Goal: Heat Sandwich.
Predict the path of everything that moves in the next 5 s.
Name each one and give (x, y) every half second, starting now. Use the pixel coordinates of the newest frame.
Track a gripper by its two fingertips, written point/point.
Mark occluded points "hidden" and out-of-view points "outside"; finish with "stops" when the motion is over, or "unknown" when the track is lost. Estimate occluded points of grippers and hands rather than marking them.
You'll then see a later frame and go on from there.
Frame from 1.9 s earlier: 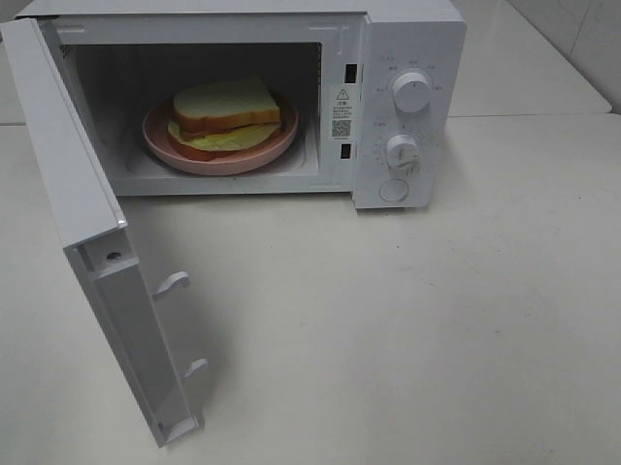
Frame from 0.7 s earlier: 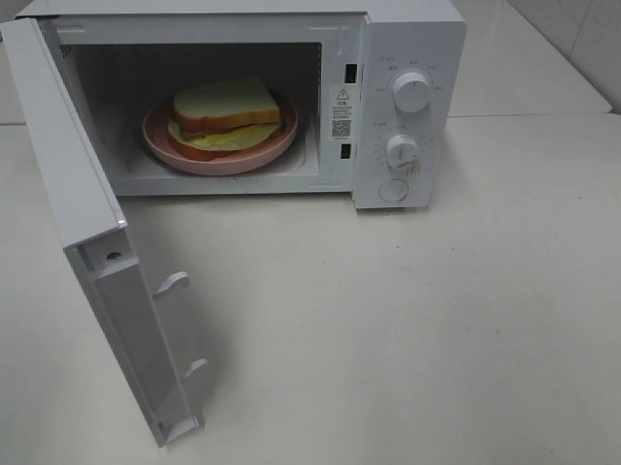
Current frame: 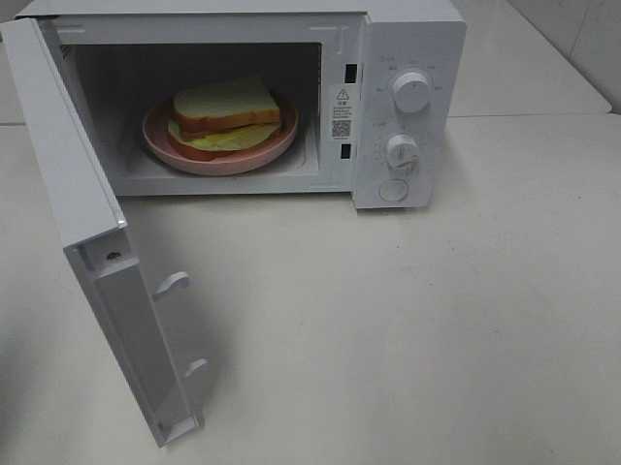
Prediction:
white microwave door: (95, 217) (95, 217) (95, 217) (95, 217) (121, 205) (158, 184) (189, 155) (200, 133) (201, 124) (201, 120) (201, 118)
left gripper: outside outside outside (34, 169)/(38, 178) (86, 177)/(90, 186) (143, 169)/(148, 177) (222, 139)/(228, 145) (267, 106)/(275, 110) (285, 89)/(292, 93) stops

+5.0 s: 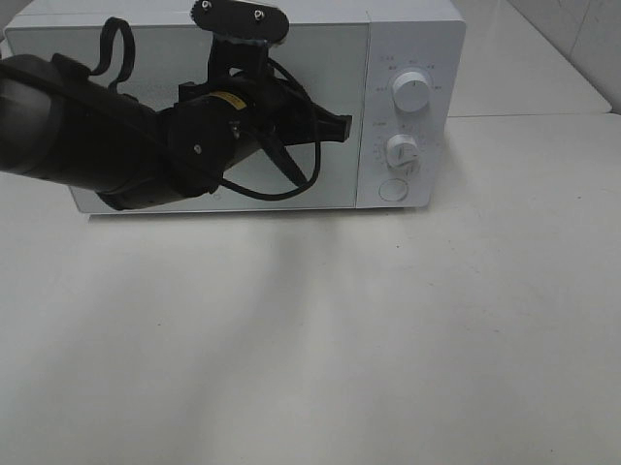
left gripper: (284, 86)/(292, 90) (278, 81)/(286, 85) (312, 150)/(318, 157) (346, 219)/(350, 228) (286, 263)/(282, 274) (152, 256)/(147, 267) (0, 228)/(1, 232) outside outside outside outside

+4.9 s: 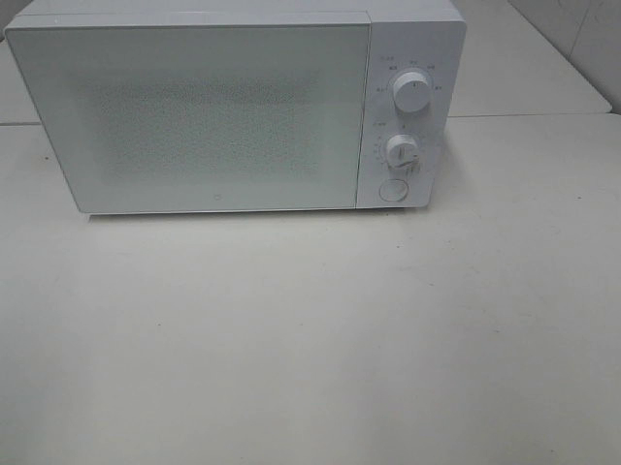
right gripper: outside outside outside outside outside outside outside outside (604, 141)/(607, 127) (574, 109)/(579, 95) (505, 109)/(513, 96)

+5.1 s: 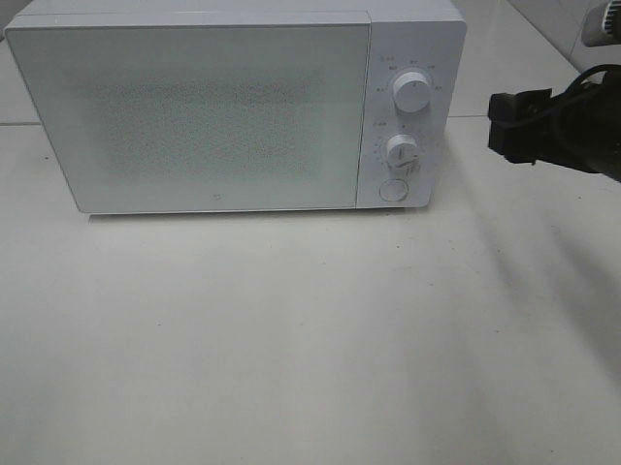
right gripper: (490, 110)/(499, 99) (447, 126)/(469, 119) (404, 142)/(440, 139) (381, 150)/(426, 148) (375, 156)/(424, 154) (373, 156)/(423, 153) (376, 154)/(421, 154) (381, 153)/(418, 154) (386, 151)/(415, 155) (392, 142)/(412, 162) (401, 139)/(404, 166)

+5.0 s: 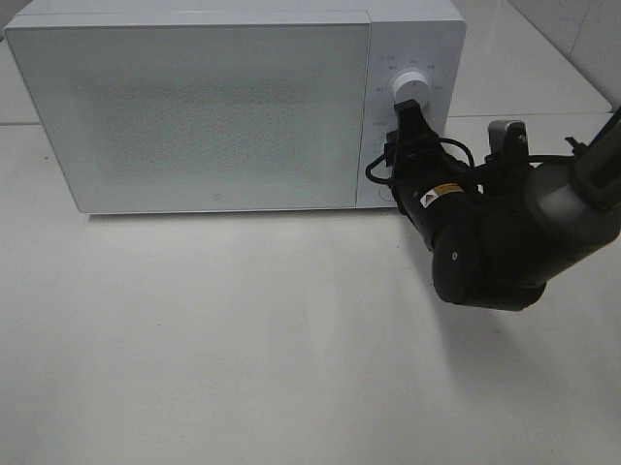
right gripper: (401, 139)/(404, 166) (405, 136)/(399, 167) (405, 136)/(399, 167) (405, 133)/(397, 171) (407, 123)/(389, 188) (406, 124)/(393, 188) (409, 142)/(410, 210) (395, 188)/(423, 237) (389, 260)/(394, 247) outside outside

